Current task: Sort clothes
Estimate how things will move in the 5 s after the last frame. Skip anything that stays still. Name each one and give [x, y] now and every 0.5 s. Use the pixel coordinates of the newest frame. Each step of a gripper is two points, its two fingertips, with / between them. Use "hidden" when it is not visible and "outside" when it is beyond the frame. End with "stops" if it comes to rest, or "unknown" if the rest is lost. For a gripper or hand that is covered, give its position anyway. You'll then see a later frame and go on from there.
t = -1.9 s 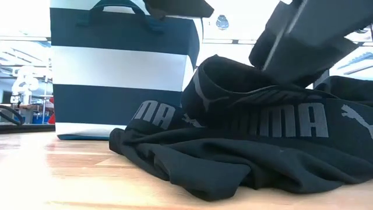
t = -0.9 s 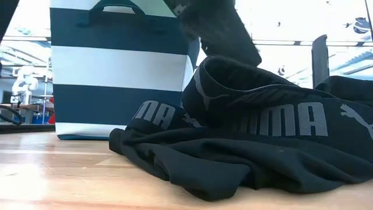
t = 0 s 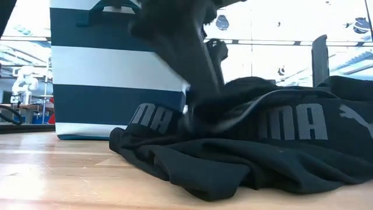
black Puma underwear: [254, 140] [258, 139] [258, 141] [242, 107] [198, 20] hidden hidden hidden hidden hidden hidden
left gripper: [213, 125]/[226, 111] [203, 148]/[220, 135] [205, 152]/[218, 141] [204, 127]/[214, 120] outside outside outside outside outside outside outside

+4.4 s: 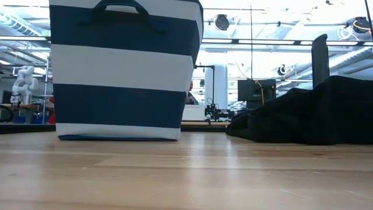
black shirt with white tag: [315, 116] [315, 116] [315, 116] [315, 116] [315, 116] [315, 116] [313, 103] [293, 82] [295, 83] [300, 85] [302, 86]
left gripper: outside outside outside outside outside outside outside outside outside [214, 51]/[201, 44] [230, 125]/[221, 108]
right gripper: outside outside outside [295, 70]/[303, 62] [299, 87]/[306, 81] [306, 102]/[311, 98] [304, 63]/[309, 61] outside outside outside outside

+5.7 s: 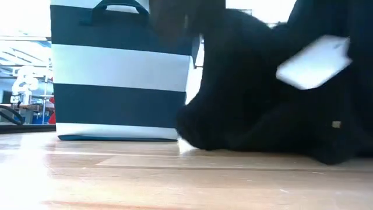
black shirt with white tag: [284, 85] [290, 77] [259, 76] [218, 77] [195, 89] [191, 110] [189, 120] [187, 121] [186, 125] [213, 125] [236, 117]
left gripper: [233, 26]/[228, 20] outside outside outside outside [124, 72]/[121, 64] [128, 62]/[124, 53] [132, 52]/[128, 42] outside outside outside

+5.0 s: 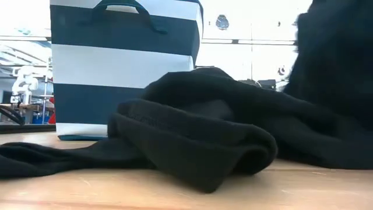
black shirt with white tag: [236, 117] [199, 121] [166, 126] [167, 123] [169, 120] [170, 117] [165, 123] [163, 128] [168, 129] [175, 123] [179, 105]
left gripper: outside outside outside outside outside [143, 43]/[170, 34] [119, 92]/[150, 85] [105, 123]/[138, 116] [120, 126]/[143, 119] [140, 125]/[150, 121] outside

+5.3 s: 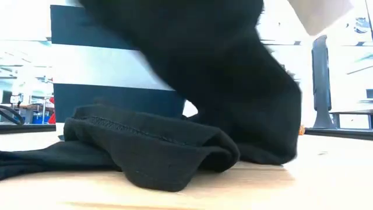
black shirt with white tag: [182, 93] [155, 102] [127, 110] [117, 114] [117, 114] [119, 114] [121, 114] [144, 98] [186, 67] [202, 47] [210, 23]
left gripper: outside outside outside outside [12, 73]/[29, 70] [64, 90]/[96, 88] [77, 103]/[96, 100] [85, 111]/[96, 108] outside outside outside

